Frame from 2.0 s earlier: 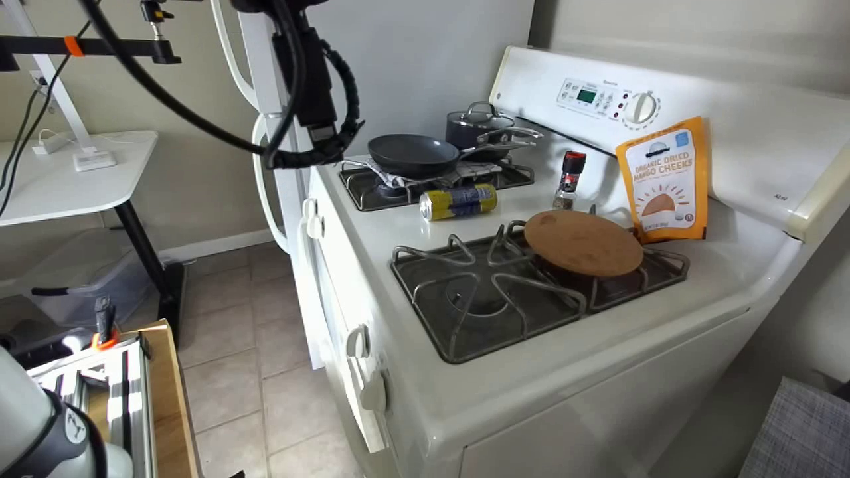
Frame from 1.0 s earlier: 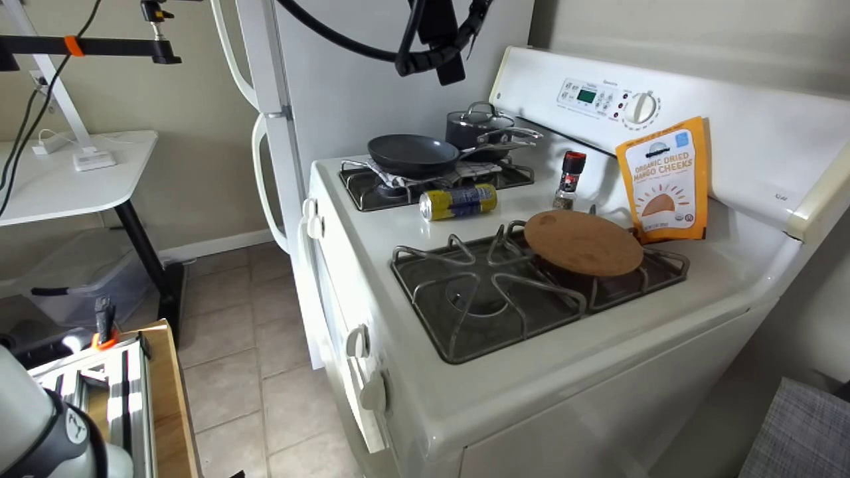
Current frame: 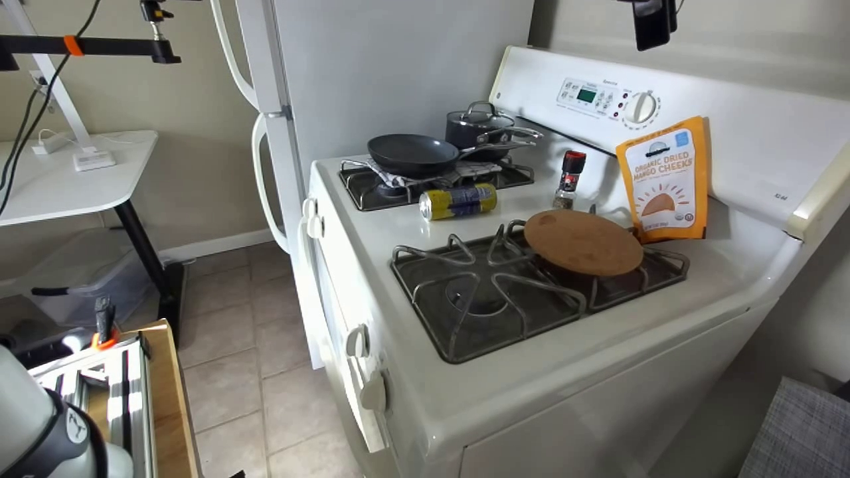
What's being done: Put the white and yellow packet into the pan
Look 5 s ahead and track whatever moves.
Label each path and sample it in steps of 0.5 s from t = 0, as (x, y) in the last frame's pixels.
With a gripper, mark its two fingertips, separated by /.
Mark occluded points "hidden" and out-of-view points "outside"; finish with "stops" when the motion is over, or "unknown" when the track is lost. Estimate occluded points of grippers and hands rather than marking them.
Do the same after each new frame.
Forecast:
black robot gripper: (652, 48)/(665, 29) (661, 44)/(675, 27) outside (692, 61)/(643, 57) (689, 76)/(651, 71) (685, 95)/(662, 88) (681, 113)/(671, 104) (680, 124)/(672, 113) (687, 133)/(679, 121) (693, 141)/(685, 129) (697, 146)/(689, 134)

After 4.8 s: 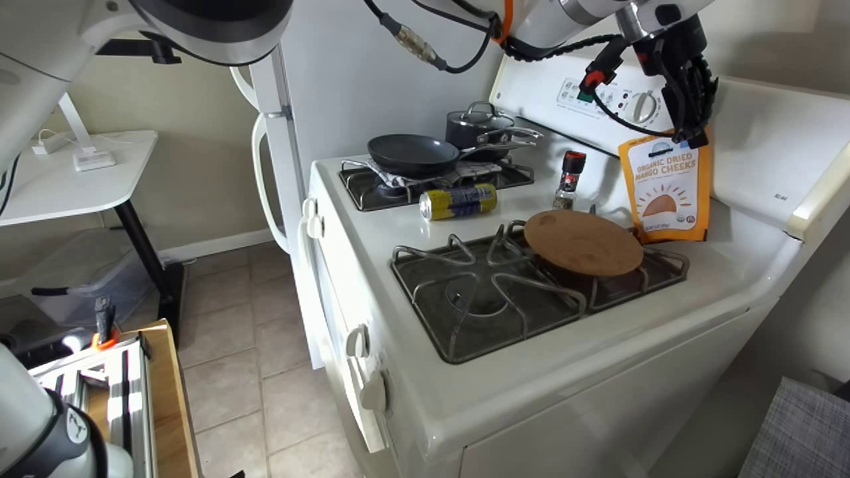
black robot gripper: (697, 146)/(689, 134) (696, 146)/(689, 134) (695, 145)/(689, 134) (694, 143)/(687, 134) (690, 149)/(686, 140) (691, 103)/(686, 95) (662, 102)/(652, 97) (624, 115)/(608, 112) (610, 137)/(596, 135) (624, 160)/(617, 151) (640, 173)/(638, 160)

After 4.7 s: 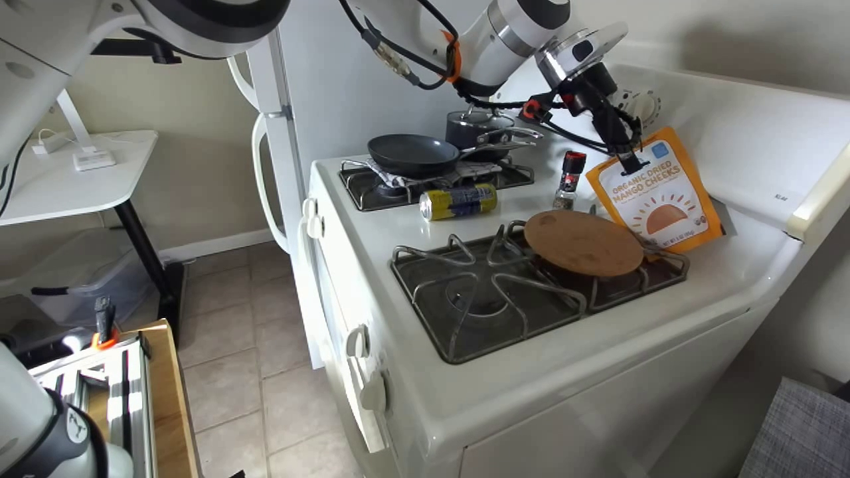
white and yellow dried mango packet: (656, 194) (659, 194) (663, 194) (656, 116) (609, 85) (553, 64) (499, 47) (450, 54) (420, 79) (416, 98) (412, 114)
black robot gripper: (634, 171)/(631, 157) (646, 174)/(645, 162) (653, 167)/(655, 159) (665, 80)/(666, 72) (621, 47)/(623, 40) (564, 28)/(566, 21) (509, 13)/(511, 6) (456, 22)/(460, 15) (425, 48)/(429, 42) (421, 67)/(426, 62) (418, 83)/(425, 79)

